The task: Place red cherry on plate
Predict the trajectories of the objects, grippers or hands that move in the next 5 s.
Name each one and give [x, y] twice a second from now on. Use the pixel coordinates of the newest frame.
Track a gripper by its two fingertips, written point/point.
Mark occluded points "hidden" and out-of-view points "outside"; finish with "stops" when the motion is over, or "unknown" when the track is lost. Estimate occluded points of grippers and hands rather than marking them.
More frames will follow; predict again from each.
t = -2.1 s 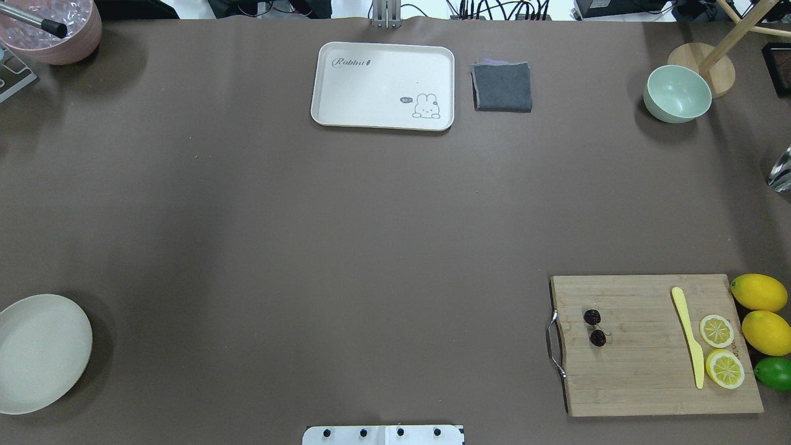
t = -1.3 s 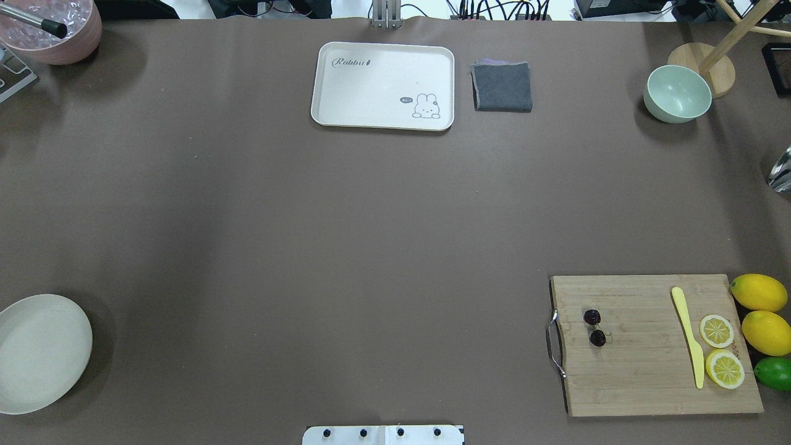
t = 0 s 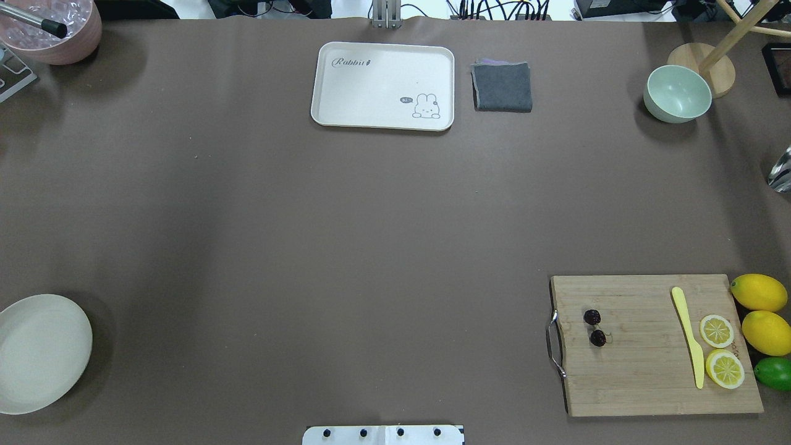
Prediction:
robot's left gripper: outside outside outside outside outside outside outside outside outside/[2, 339] stops

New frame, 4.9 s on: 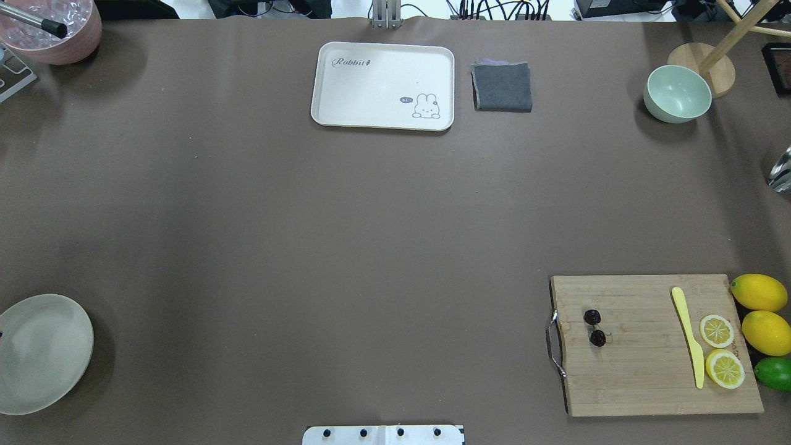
round cream plate: [33, 354] [63, 320] [133, 236] [255, 183] [355, 209] [381, 244] stops
robot's left gripper: outside [9, 319]/[11, 320] [87, 225]/[88, 225] [214, 177]/[216, 176] [312, 219]/[314, 218] [333, 254]/[335, 253] [328, 253]/[338, 250] [282, 211]/[322, 203] [242, 176]/[284, 172] [198, 164]/[241, 166] [180, 163]/[223, 165]
robot's right gripper: outside outside outside outside outside outside outside outside [678, 183]/[728, 194] [589, 261]/[638, 264] [568, 316]/[616, 313]

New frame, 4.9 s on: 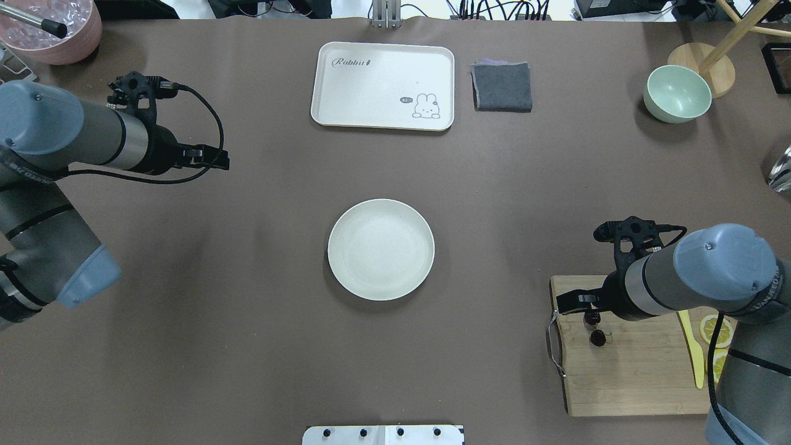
pair of dark red cherries: [595, 328] [595, 328] [594, 325] [594, 314] [593, 304] [528, 261] [447, 230] [407, 244] [389, 257] stops
robot's left gripper: [184, 162]/[227, 164] [176, 165]/[220, 167] [176, 165]/[220, 167] [177, 165]/[221, 167] [178, 164]/[221, 166] [169, 166]/[213, 168] [153, 172]/[197, 173] [140, 177]/[184, 178] [133, 179]/[177, 179] [130, 180]/[175, 181] [109, 180]/[154, 184]
robot's right gripper: [566, 306]/[615, 304] [578, 326]/[627, 323] [589, 332]/[618, 330] [608, 327]/[610, 327] [603, 304]/[605, 304] [537, 259]/[539, 259] [457, 231]/[459, 231] [405, 243]/[406, 243] [393, 252]/[397, 253] [374, 252]/[408, 255] [393, 200]/[441, 207]

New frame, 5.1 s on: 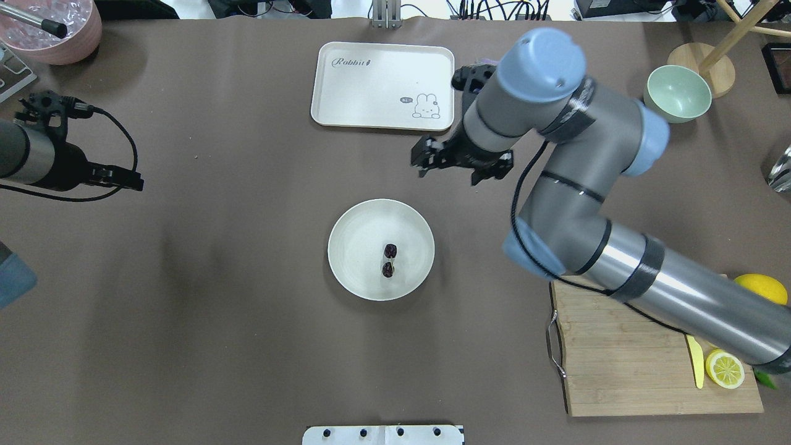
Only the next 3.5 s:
robot's left gripper: [95, 178]/[140, 184] [24, 163]/[68, 175] outside/[3, 173] outside outside outside outside outside
robot's right gripper: [424, 174]/[471, 181] [579, 121]/[623, 118] [754, 140]/outside outside outside outside outside outside

